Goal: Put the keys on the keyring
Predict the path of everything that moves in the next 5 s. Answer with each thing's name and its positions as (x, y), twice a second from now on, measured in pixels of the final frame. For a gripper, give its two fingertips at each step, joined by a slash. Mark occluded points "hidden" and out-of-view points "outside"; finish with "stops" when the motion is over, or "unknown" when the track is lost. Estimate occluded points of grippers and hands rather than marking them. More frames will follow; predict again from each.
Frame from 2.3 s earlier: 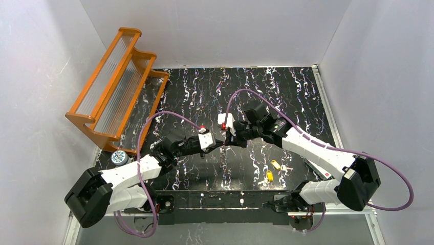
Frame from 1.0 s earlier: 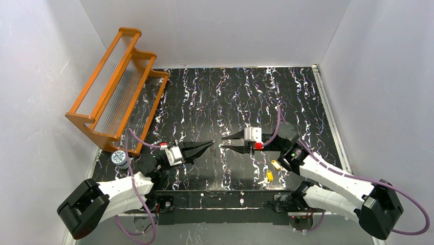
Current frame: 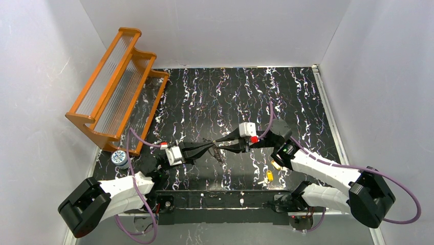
robot's left gripper: (214, 142)/(215, 143) (214, 142)/(215, 143) (214, 142)/(215, 144) (214, 143)/(215, 144) (213, 137)/(217, 148) (216, 137)/(219, 144) (220, 143)/(221, 148) (222, 144)/(222, 145) (220, 146)/(221, 147) stops
robot's right gripper: (216, 147)/(216, 141) (216, 142)/(216, 139) (216, 145)/(215, 140) (215, 144)/(215, 144) (217, 138)/(217, 138) (223, 145)/(223, 145) (222, 146)/(222, 146) (223, 147)/(223, 143) (223, 149)/(223, 142) (220, 147)/(220, 146) (220, 149)/(220, 149)

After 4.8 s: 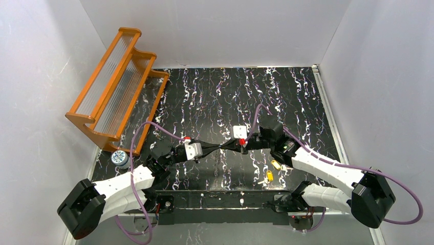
metal keyring holder: (220, 156) (221, 154) (232, 138) (240, 135) (245, 134) stops
robot's left gripper: (221, 146)/(221, 147) (213, 135)/(219, 154) (208, 134)/(218, 155) (236, 152)/(245, 164) (258, 172)/(262, 186) (264, 173)/(267, 184) (268, 176)/(269, 182) (268, 175)/(270, 183) (271, 176)/(272, 181) stops
robot's right gripper: (220, 147)/(220, 147) (222, 143)/(222, 143) (236, 126)/(236, 126) (246, 121)/(246, 121) (254, 120)/(254, 120) stops

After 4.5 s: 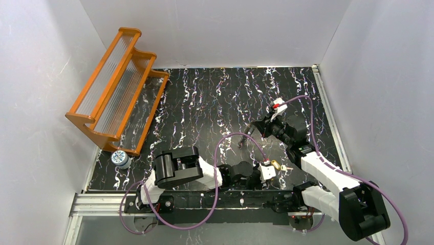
metal keyring holder: (246, 135) (246, 135) (245, 135) (244, 134) (236, 138) (232, 144) (236, 144) stops
key with bright yellow tag: hidden hidden hidden (251, 158) (221, 143) hidden (214, 159) stops
robot's left gripper: (270, 178)/(271, 180) (270, 177)/(271, 179) (270, 177)/(271, 178) (253, 161)/(253, 162) (216, 137)/(217, 138) (216, 141)/(217, 142) (212, 152)/(213, 154) (209, 143)/(215, 149) (207, 153)/(211, 161) (209, 152)/(212, 159) (212, 154)/(214, 159)
robot's right gripper: (253, 121)/(253, 121) (253, 121)/(253, 121) (253, 121)/(253, 121) (250, 120)/(250, 120) (240, 121)/(240, 121) (234, 134)/(234, 134) (239, 131)/(239, 131) stops

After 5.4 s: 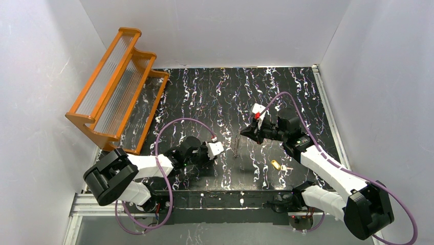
robot's left gripper: (213, 154)/(215, 158) (215, 155)/(215, 156) (216, 148)/(216, 149) (216, 148)/(216, 149) (218, 152)/(218, 153) (213, 156)/(215, 161) (209, 150)/(215, 156) (206, 156)/(213, 157) (208, 157)/(214, 157) (209, 160)/(213, 160) (212, 161)/(214, 161)
robot's right gripper: (240, 132)/(240, 132) (240, 132)/(240, 132) (240, 132)/(240, 132) (237, 137)/(237, 137) stops

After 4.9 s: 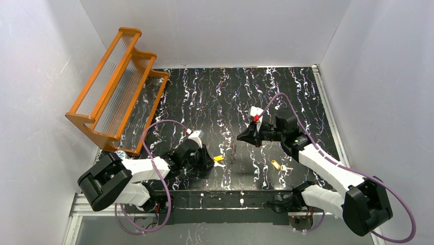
metal keyring holder: (234, 150) (234, 151) (233, 151) (232, 156) (230, 158) stops
key with bright yellow tag: (218, 160) (216, 155) (215, 148) (216, 143) (222, 146) (227, 150) stops
robot's left gripper: (212, 161)/(214, 161) (213, 161)/(213, 161) (213, 145)/(213, 146) (214, 139)/(214, 140) (221, 139)/(222, 140) (227, 147)/(227, 148) (226, 148)/(227, 149) (224, 149)/(224, 151) (222, 140)/(225, 149) (225, 144)/(226, 150) (226, 146)/(227, 151)
robot's right gripper: (237, 137)/(237, 137) (237, 138)/(237, 138) (237, 139)/(237, 139) (234, 144)/(234, 144) (231, 148)/(231, 148) stops

